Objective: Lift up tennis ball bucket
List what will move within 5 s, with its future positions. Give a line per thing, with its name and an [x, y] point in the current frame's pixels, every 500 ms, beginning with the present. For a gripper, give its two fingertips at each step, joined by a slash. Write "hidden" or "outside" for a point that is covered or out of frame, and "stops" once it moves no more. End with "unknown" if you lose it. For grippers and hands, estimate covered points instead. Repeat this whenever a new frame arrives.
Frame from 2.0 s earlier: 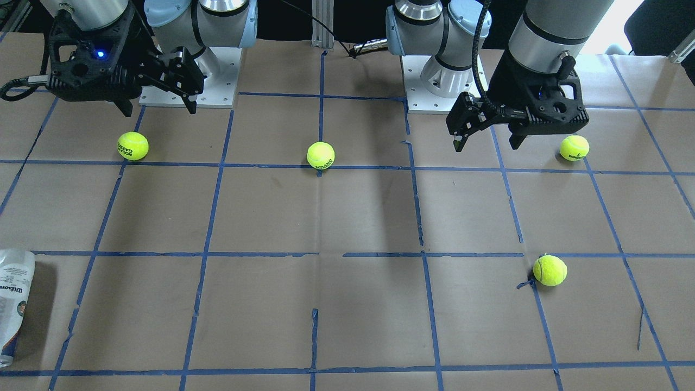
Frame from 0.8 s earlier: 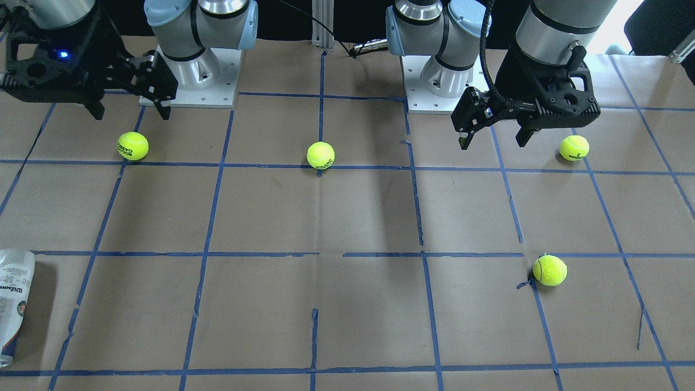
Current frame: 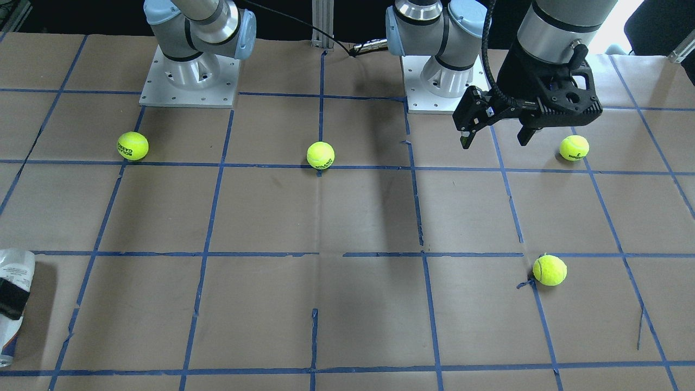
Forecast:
white and blue tennis ball can: [9, 304] [9, 304] [9, 304] [9, 303] [14, 303] [93, 312] [171, 321] [218, 322] [257, 321] [274, 320] [274, 320]
robot's left gripper: [518, 143]/[466, 146] [518, 144]/[466, 147] [518, 144]/[466, 147] [518, 144]/[466, 147] [518, 144]/[466, 147] [518, 144]/[466, 147] [518, 143]/[466, 146] [518, 144]/[467, 147] [518, 144]/[466, 147] [496, 164]/[447, 163] [442, 245]/[400, 240]
robot's right gripper: [19, 308]/outside outside outside [4, 358]/outside [1, 347]/outside [6, 348]/outside [148, 314]/[120, 342] [300, 258]/[291, 283] [325, 239]/[318, 267] [246, 235]/[216, 282] [174, 157]/[126, 197]

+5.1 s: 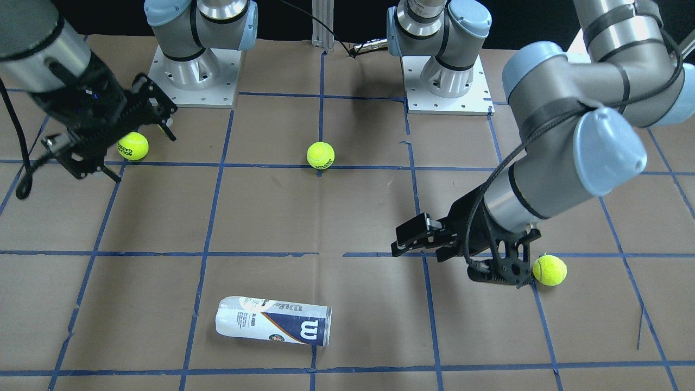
white and blue tennis ball can: [274, 320] [274, 320] [274, 320] [274, 320] [274, 320] [272, 320] [278, 316] [298, 307] [317, 298] [351, 293] [377, 288]
robot's left gripper: [437, 253]/[395, 248] [389, 304]/[357, 297] [351, 318]/[325, 310] [335, 311]/[310, 303] [336, 326]/[311, 318] [330, 326]/[308, 320] [302, 311]/[296, 310] [293, 299]/[291, 299] [311, 281]/[309, 281] [346, 267]/[343, 268] [369, 256]/[366, 256]
robot's right gripper: [172, 146]/[122, 185] [168, 93]/[113, 120] [162, 86]/[105, 106] [187, 86]/[128, 100] [196, 95]/[136, 105] [195, 98]/[136, 108] [196, 98]/[137, 108] [195, 97]/[136, 108] [194, 96]/[135, 104] [194, 108]/[134, 106] [194, 116]/[134, 113]

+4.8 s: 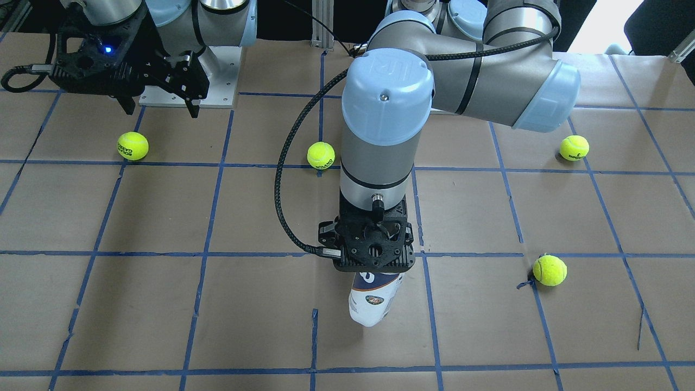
white and blue tennis ball can: [376, 291] [378, 284] [376, 287] [373, 291] [374, 294] [381, 296] [388, 298] stops
robot's left gripper: [363, 263]/[360, 263] [366, 260]/[363, 260] [359, 274]/[356, 273] [356, 276]/[353, 275] [364, 275]/[348, 271] [393, 265]/[347, 255] [462, 215]/[405, 211] [487, 177]/[433, 175] [504, 136]/[451, 136] [504, 137]/[451, 138] [496, 140]/[444, 140]
robot's right gripper: [194, 115]/[134, 112] [193, 115]/[134, 113] [193, 114]/[134, 111] [194, 115]/[134, 112] [194, 116]/[134, 113] [192, 119]/[132, 116] [191, 120]/[131, 117] [191, 122]/[131, 119] [194, 128]/[135, 126] stops

